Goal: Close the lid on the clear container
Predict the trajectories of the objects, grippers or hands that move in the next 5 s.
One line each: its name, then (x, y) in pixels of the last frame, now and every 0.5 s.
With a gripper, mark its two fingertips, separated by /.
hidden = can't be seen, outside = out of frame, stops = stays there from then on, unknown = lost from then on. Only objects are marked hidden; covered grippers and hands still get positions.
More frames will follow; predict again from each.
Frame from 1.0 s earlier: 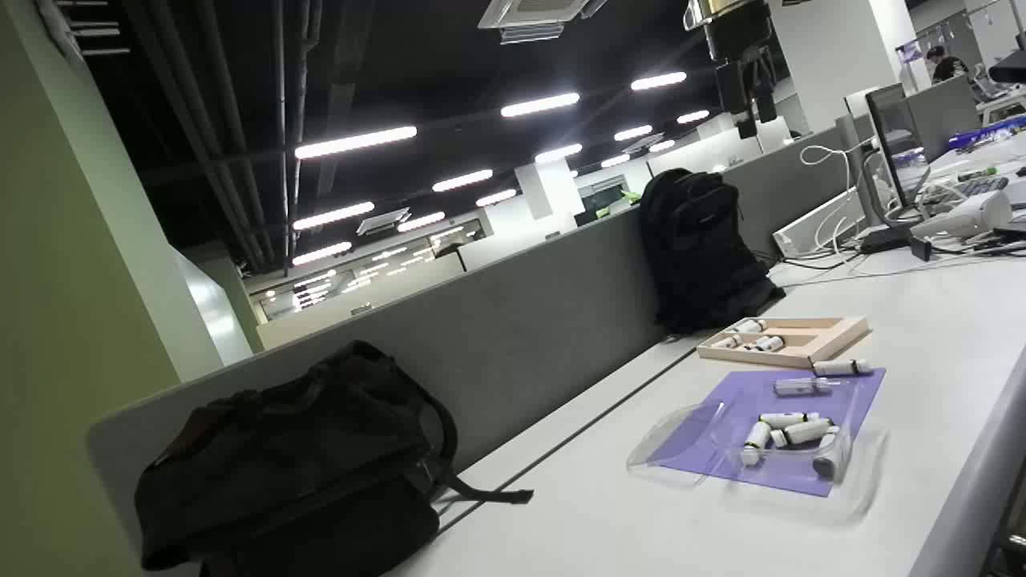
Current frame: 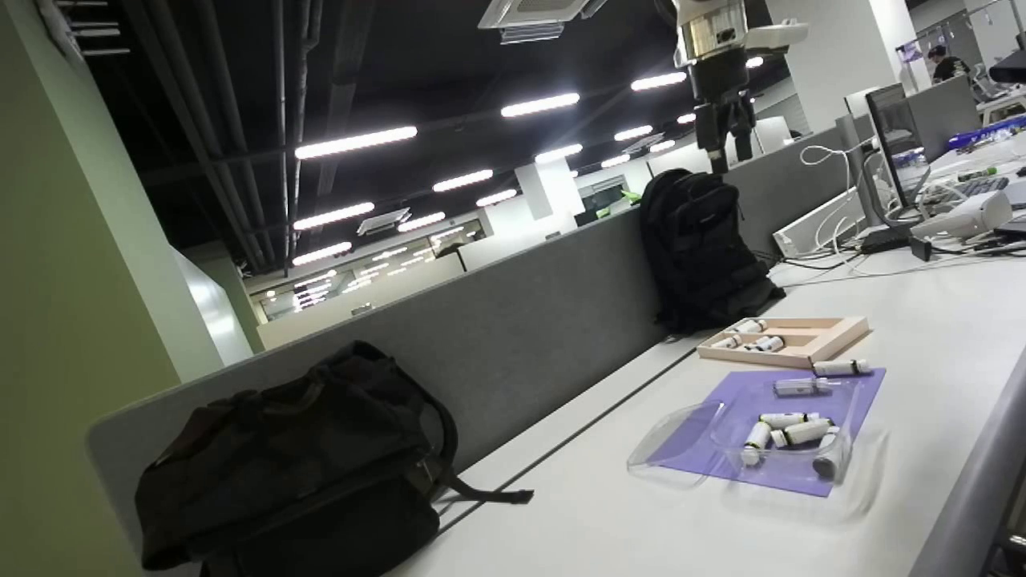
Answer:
clear plastic container lid: (675, 439) (675, 439) (675, 439) (675, 439) (675, 439) (675, 439) (675, 439) (675, 439) (675, 439) (672, 436) (665, 421)
gripper: (741, 162)/(720, 175) (702, 244)/(675, 248) (690, 265)/(662, 266) (688, 264)/(660, 265) (695, 305)/(664, 304) (702, 375)/(670, 366) (701, 405)/(666, 389) (692, 412)/(655, 391) (686, 416)/(647, 392) (678, 418)/(640, 388) (671, 409)/(635, 372)

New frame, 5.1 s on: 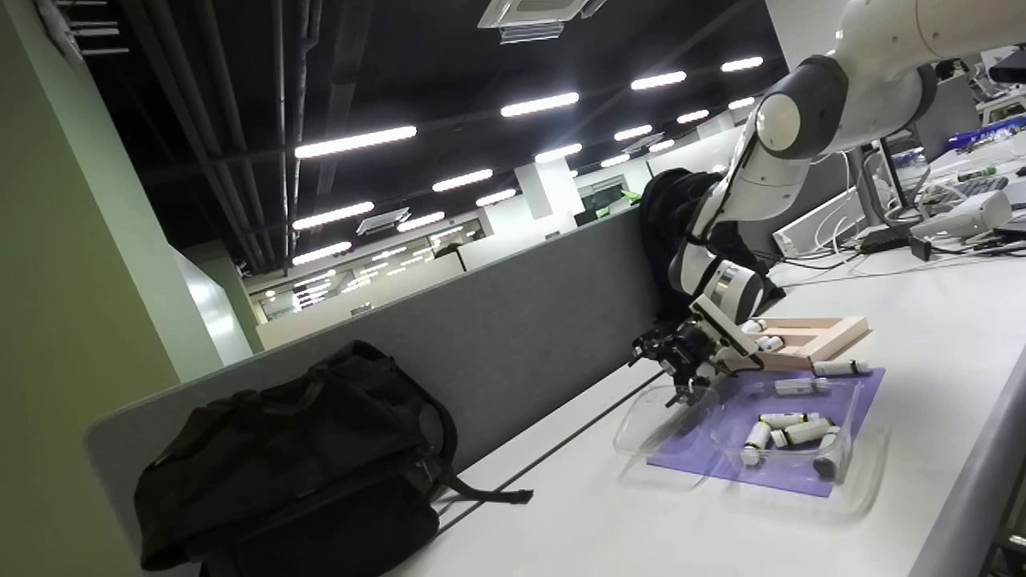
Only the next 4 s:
clear plastic container lid: (664, 418) (662, 397) (673, 381) (695, 371) (727, 369) (748, 381) (768, 394) (782, 403) (782, 406)
gripper: (670, 407)/(635, 369) (663, 378)/(629, 340) (663, 347)/(626, 311) (692, 338)/(645, 308) (735, 307)/(681, 279) (768, 273)/(710, 244) (757, 279)/(709, 255) (725, 270)/(693, 257) (697, 261)/(671, 242)

